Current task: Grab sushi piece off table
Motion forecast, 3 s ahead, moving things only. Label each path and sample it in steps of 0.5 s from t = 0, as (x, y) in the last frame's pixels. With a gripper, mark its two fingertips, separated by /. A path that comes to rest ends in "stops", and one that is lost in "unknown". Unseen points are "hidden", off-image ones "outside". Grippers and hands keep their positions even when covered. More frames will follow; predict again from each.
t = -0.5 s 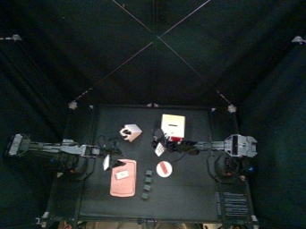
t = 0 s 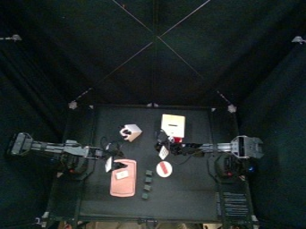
robot's left gripper: (127, 159)/(126, 170) (133, 165)/(131, 176) (144, 167)/(143, 178) (150, 167)/(149, 177) stops
robot's right gripper: (154, 149)/(157, 145) (163, 150)/(165, 146) (165, 152)/(167, 147) stops

